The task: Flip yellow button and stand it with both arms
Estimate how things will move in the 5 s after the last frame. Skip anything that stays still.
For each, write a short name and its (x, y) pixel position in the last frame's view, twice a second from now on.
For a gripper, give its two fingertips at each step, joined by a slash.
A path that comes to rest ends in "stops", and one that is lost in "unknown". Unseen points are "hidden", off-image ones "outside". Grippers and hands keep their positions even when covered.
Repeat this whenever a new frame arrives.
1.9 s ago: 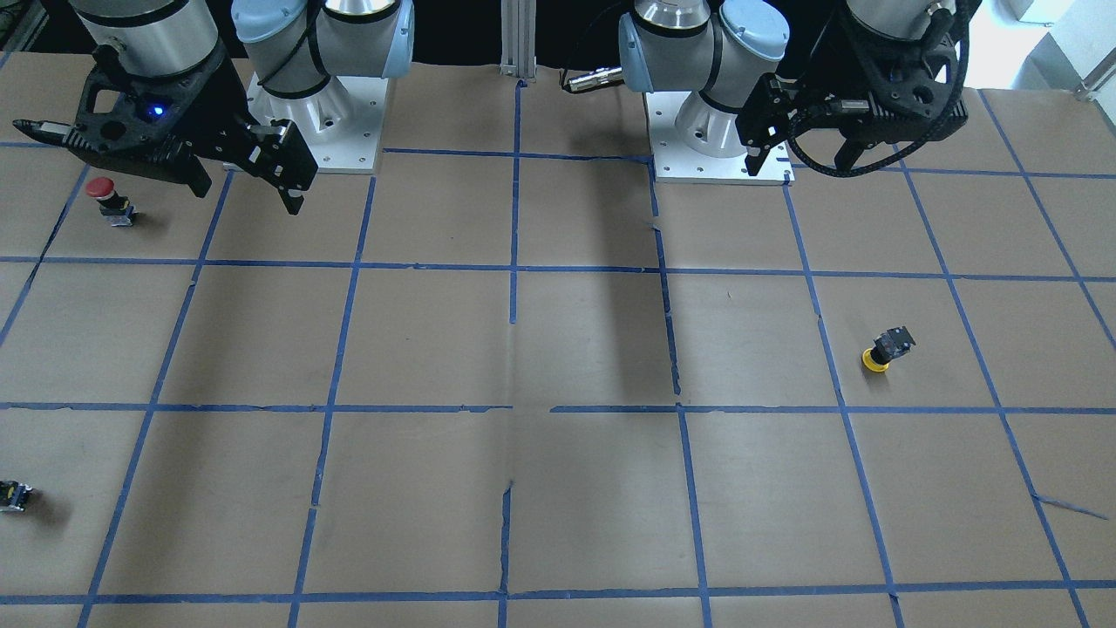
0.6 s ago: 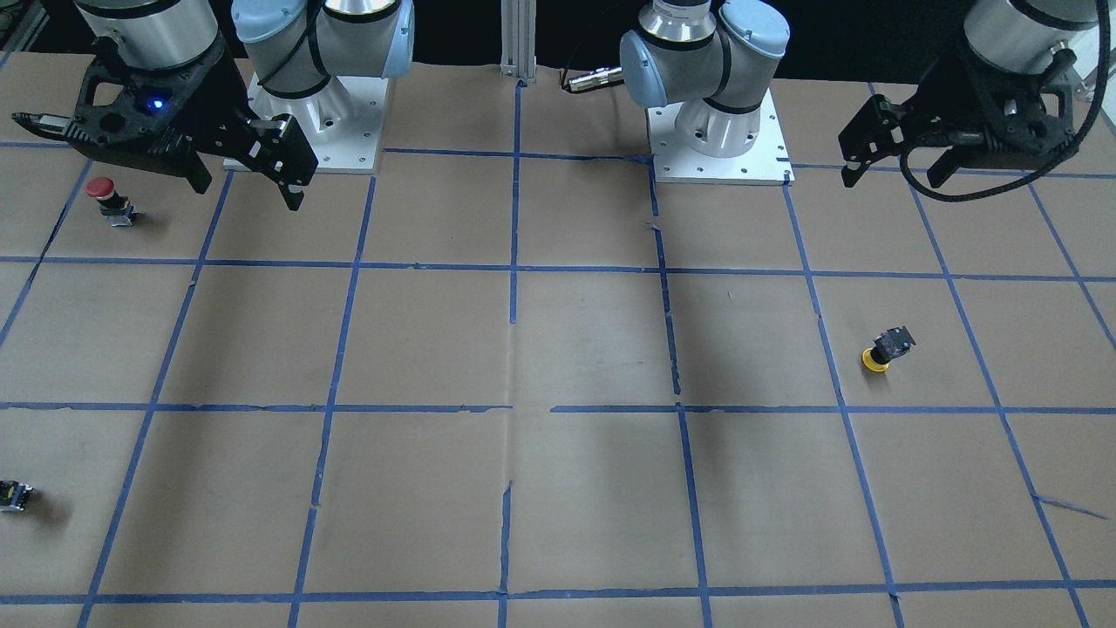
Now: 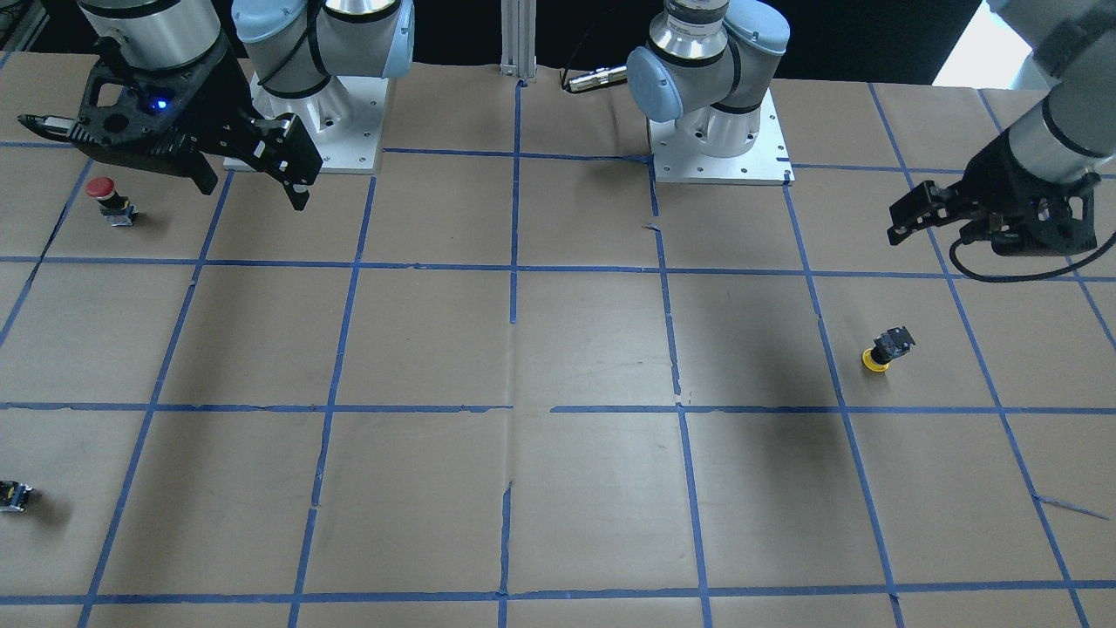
yellow push button: (888, 351) (888, 351) (888, 351) (888, 351) (872, 352) (844, 355) (791, 353) (671, 338) (552, 323) (466, 300) (392, 274)
robot's left gripper: (958, 246)/(894, 248) (947, 299)/(893, 306) (922, 319)/(874, 331) (917, 328)/(875, 341) (903, 335)/(882, 341) (889, 336)/(873, 341) (812, 343)/(799, 345) (671, 332)/(659, 335) (554, 301)/(545, 310) (484, 262)/(479, 277) (417, 243)/(411, 265)
robot's right gripper: (300, 204)/(217, 190) (300, 203)/(217, 189) (300, 201)/(217, 187) (305, 197)/(223, 184) (297, 200)/(216, 185) (292, 204)/(214, 186) (318, 211)/(255, 182) (366, 235)/(324, 195) (375, 267)/(355, 216) (372, 283)/(365, 226) (381, 304)/(380, 242)

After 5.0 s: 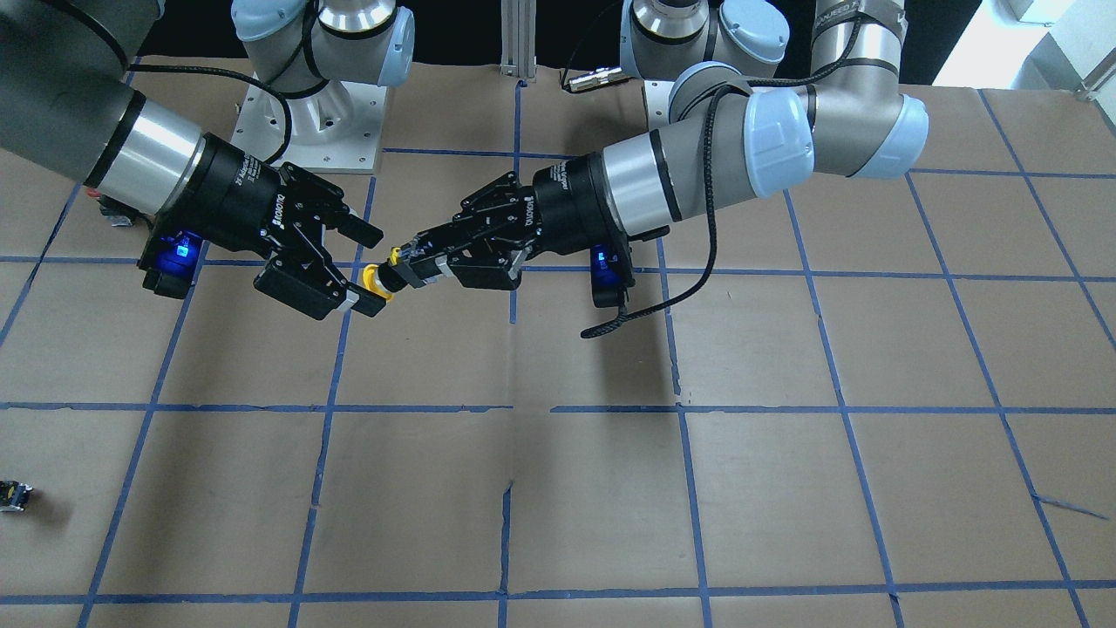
yellow push button: (392, 274) (375, 254) (363, 238) (365, 233) (366, 229) (368, 225) (370, 222) (367, 220) (322, 229) (236, 250) (165, 279)
robot's left gripper: (417, 243)/(411, 265) (387, 217)/(381, 240) (384, 206)/(378, 229) (383, 206)/(377, 229) (383, 205)/(377, 228) (383, 204)/(377, 227) (388, 197)/(377, 237) (399, 181)/(382, 243) (411, 183)/(394, 238) (442, 254)/(420, 297) (522, 299)/(476, 327)
robot's right gripper: (381, 304)/(380, 242) (376, 311)/(378, 245) (369, 295)/(372, 232) (373, 272)/(375, 212) (367, 254)/(367, 198) (361, 253)/(363, 206) (365, 245)/(366, 215) (363, 244)/(363, 217) (311, 260)/(311, 236) (237, 275)/(224, 265) (187, 303)/(162, 313)

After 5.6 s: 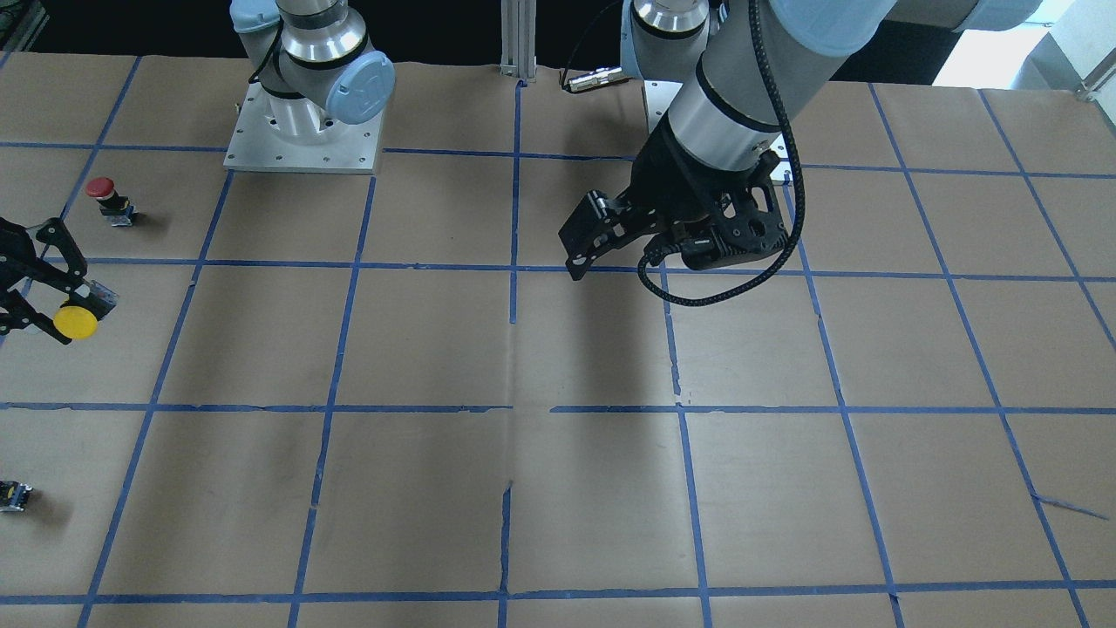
yellow push button: (84, 312) (58, 317) (32, 322) (13, 327) (27, 333) (41, 338) (54, 339) (58, 336) (62, 333) (67, 331) (73, 331)
robot's left gripper: (643, 261)/(573, 274) (720, 227)/(639, 226) (762, 176)/(679, 168) (802, 182)/(715, 173) (809, 208)/(721, 200) stops
robot's right gripper: (105, 316)/(77, 338) (51, 314)/(19, 337) (24, 319)/outside (27, 325)/outside (42, 325)/(13, 344) (59, 337)/(30, 355) (69, 337)/(41, 355) (72, 338)/(45, 356) (75, 336)/(47, 355) (85, 321)/(34, 358) (74, 307)/(12, 354)

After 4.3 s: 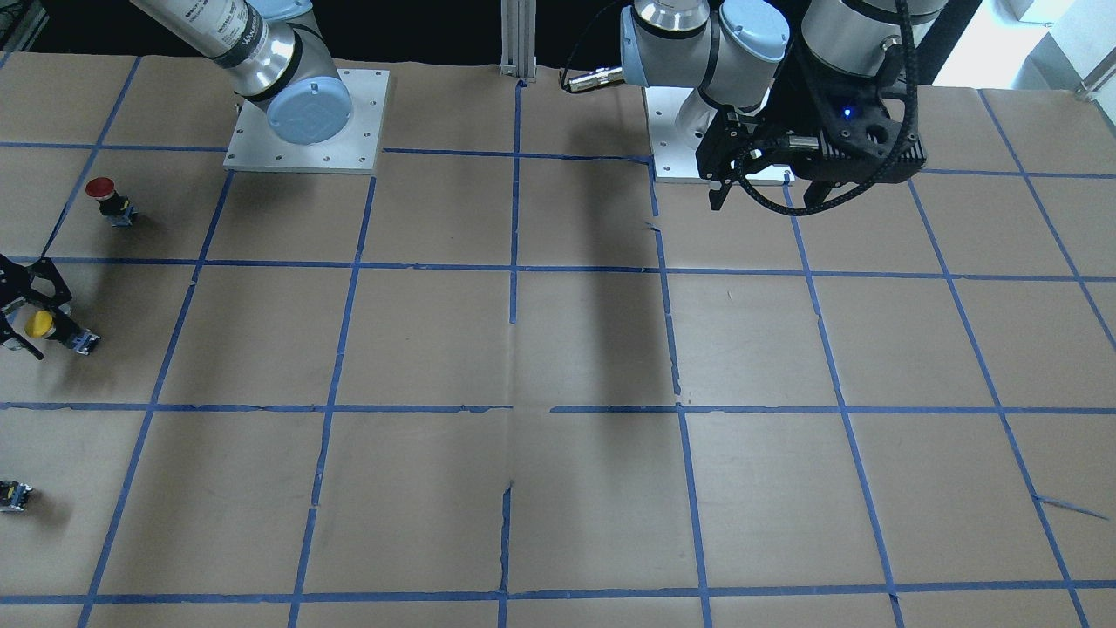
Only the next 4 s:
robot's right gripper: (79, 331)/(43, 356) (86, 313)/(25, 358) (42, 289)/outside (18, 266)/outside (136, 308)/(66, 331) (290, 320)/(214, 316) (333, 242)/(254, 230) (306, 220)/(226, 205) (294, 221)/(214, 205)

